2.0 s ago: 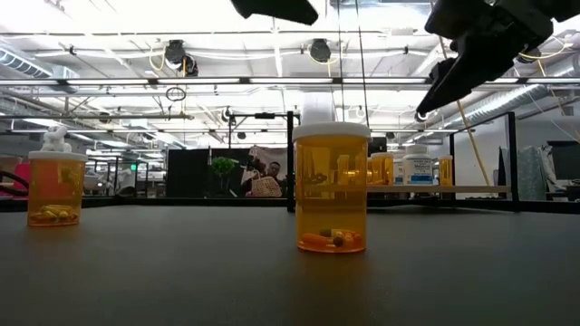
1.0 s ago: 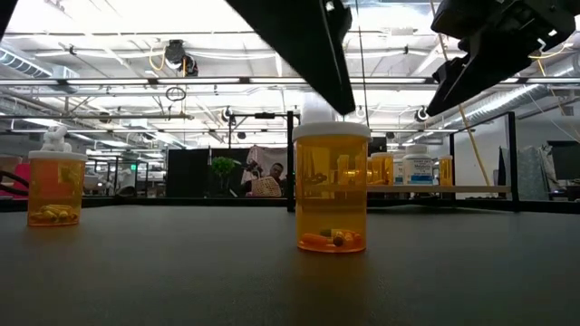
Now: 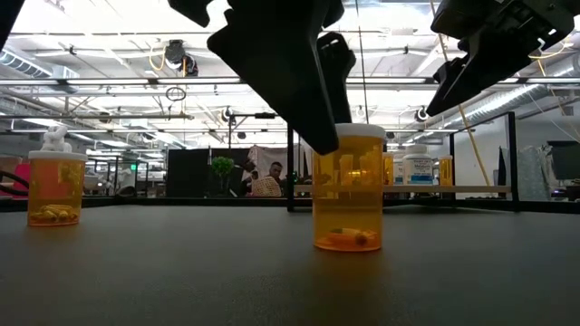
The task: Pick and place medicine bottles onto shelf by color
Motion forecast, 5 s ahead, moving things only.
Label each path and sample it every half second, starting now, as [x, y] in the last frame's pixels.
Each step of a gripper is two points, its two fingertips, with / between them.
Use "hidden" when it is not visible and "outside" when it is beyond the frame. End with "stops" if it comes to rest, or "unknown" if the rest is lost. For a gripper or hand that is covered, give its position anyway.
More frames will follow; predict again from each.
amber pill bottle with white cap: [348, 187] [348, 187] [341, 187] [334, 119] [328, 52] [325, 67] [326, 71] [329, 72] [331, 73] [338, 67] [341, 68]
left gripper: [329, 152]/[347, 149] [348, 172]/[357, 161] [333, 174]/[349, 163] [333, 112]/[338, 108] [333, 51]/[326, 53] [328, 66]/[322, 65] [329, 68]/[324, 68] [332, 68]/[326, 69] [334, 67]/[328, 70] [341, 60]/[336, 66] [337, 58]/[329, 64]
right gripper: [427, 112]/[430, 116] [427, 112]/[430, 116] [428, 113]/[431, 117] [424, 110]/[428, 114] [420, 107]/[425, 111] [411, 96]/[415, 100] [390, 92]/[394, 97] [366, 91]/[371, 95] [342, 90]/[347, 93] [333, 89]/[340, 93] [335, 90]/[342, 93]

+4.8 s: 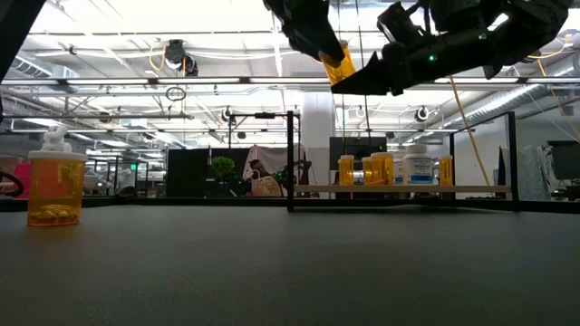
amber pill bottle with white cap: [338, 67] [344, 70] [366, 46] [384, 24] [387, 18] [382, 28] [368, 51] [355, 73] [344, 89] stops
left gripper: [343, 59]/[336, 66] [328, 56]/[318, 62] [359, 42]/[347, 51] [387, 29]/[372, 41] [401, 26]/[382, 39] [401, 37]/[382, 46] [384, 61]/[368, 66] [367, 85]/[353, 86] [355, 102]/[343, 101] [353, 106]/[340, 103] [352, 107]/[340, 104]
right gripper: [332, 88]/[339, 91] [341, 92]/[346, 95] [358, 67]/[360, 72] [373, 45]/[371, 53] [375, 40]/[371, 49] [373, 46]/[368, 54] [370, 57]/[367, 60] [368, 68]/[365, 66] [361, 76]/[358, 71] [352, 80]/[349, 72] [349, 84]/[348, 73]

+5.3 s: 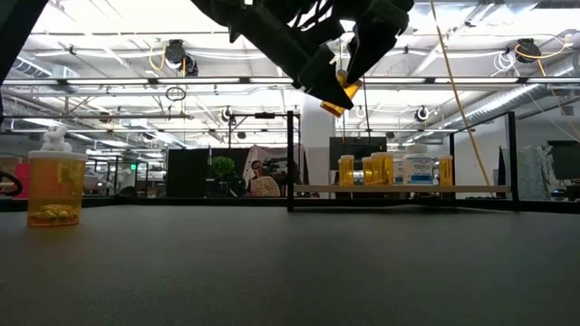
amber pill bottle with white cap: [341, 93] [341, 94] [340, 94] [339, 94] [339, 94] [340, 92] [340, 92] [333, 87] [320, 86] [315, 122] [315, 131]
left gripper: [352, 108]/[340, 104] [352, 108]/[340, 105] [351, 108]/[339, 105] [351, 108]/[339, 105] [351, 105]/[337, 103] [351, 99]/[332, 98] [315, 90]/[301, 92] [260, 107]/[244, 103] [249, 101]/[233, 100] stops
right gripper: [349, 84]/[347, 73] [343, 81]/[341, 75] [343, 83]/[341, 76] [343, 84]/[341, 77] [343, 84]/[341, 78] [343, 83]/[342, 77] [343, 84]/[341, 78] [336, 81]/[334, 76] [323, 82]/[321, 78] [317, 117]/[316, 112] [316, 128]/[315, 123]

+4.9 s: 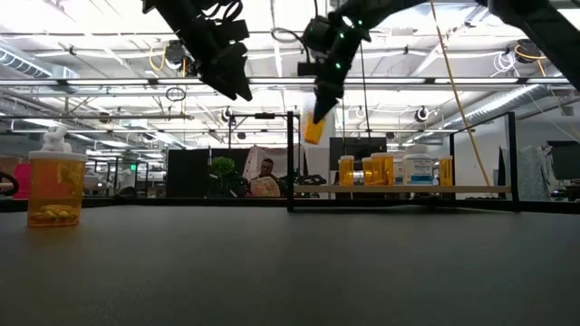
amber pill bottle with white cap: [314, 127] [317, 149] [324, 169] [320, 169] stops
left gripper: [251, 100]/[235, 99] [252, 100]/[237, 100] [254, 98]/[239, 98] [254, 98]/[239, 98] [255, 96]/[241, 96] [256, 94]/[243, 95] [240, 79]/[231, 69] [223, 65]/[219, 43] [207, 50]/[208, 16] [163, 76]/[159, 76] [131, 72]/[135, 70]
right gripper: [315, 124]/[314, 119] [318, 144]/[316, 139] [324, 164]/[324, 158] [321, 164]/[320, 158] [318, 130]/[316, 125] [315, 95]/[313, 91] outside outside outside outside outside

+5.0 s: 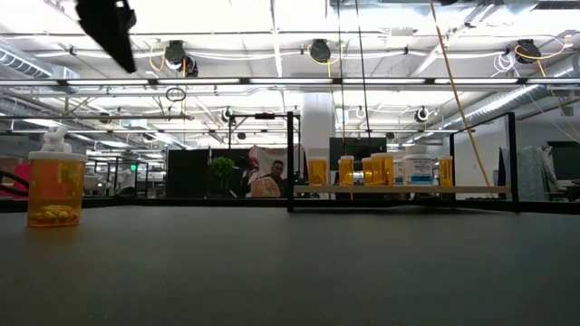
amber pill bottle with white cap: [56, 188] [56, 188] [56, 188] [56, 188] [56, 188] [56, 188] [63, 188] [121, 168] [133, 186] [88, 200] [88, 200]
left gripper: [131, 72]/[135, 70] [71, 127]/[77, 124] [75, 130]/[82, 128] [33, 104]/[69, 115] [7, 151]/[42, 149] [0, 203]/[33, 192] [63, 213]/[75, 197] [143, 187]/[138, 177] [163, 194]/[169, 186] [183, 168]/[191, 164] [99, 168]/[113, 167]

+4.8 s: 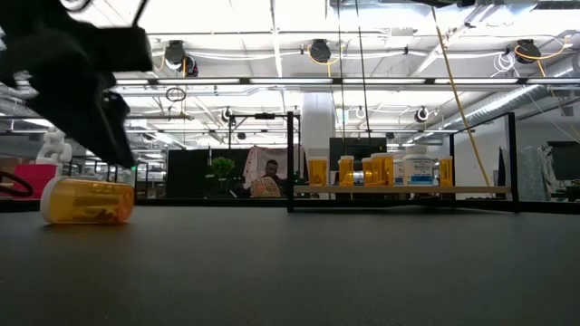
amber pill bottle with white cap: [88, 200] [88, 200] [88, 200] [124, 148] [161, 96] [198, 44] [204, 27] [211, 38] [217, 25] [219, 26] [221, 32]
left gripper: [127, 168]/[134, 165] [58, 169]/[81, 170] [92, 197]/[111, 194] [133, 145]/[148, 150] [173, 94]/[185, 107] [214, 43]/[221, 63] [224, 20]/[228, 50] [231, 28]/[236, 62] [237, 12]/[242, 50] [240, 12]/[243, 52] [237, 9]/[241, 47]
right gripper: outside outside outside outside outside [257, 23]/[264, 43] [245, 0]/[249, 31] [241, 0]/[250, 27] [247, 0]/[248, 34] [247, 11]/[250, 30] [244, 19]/[251, 31]

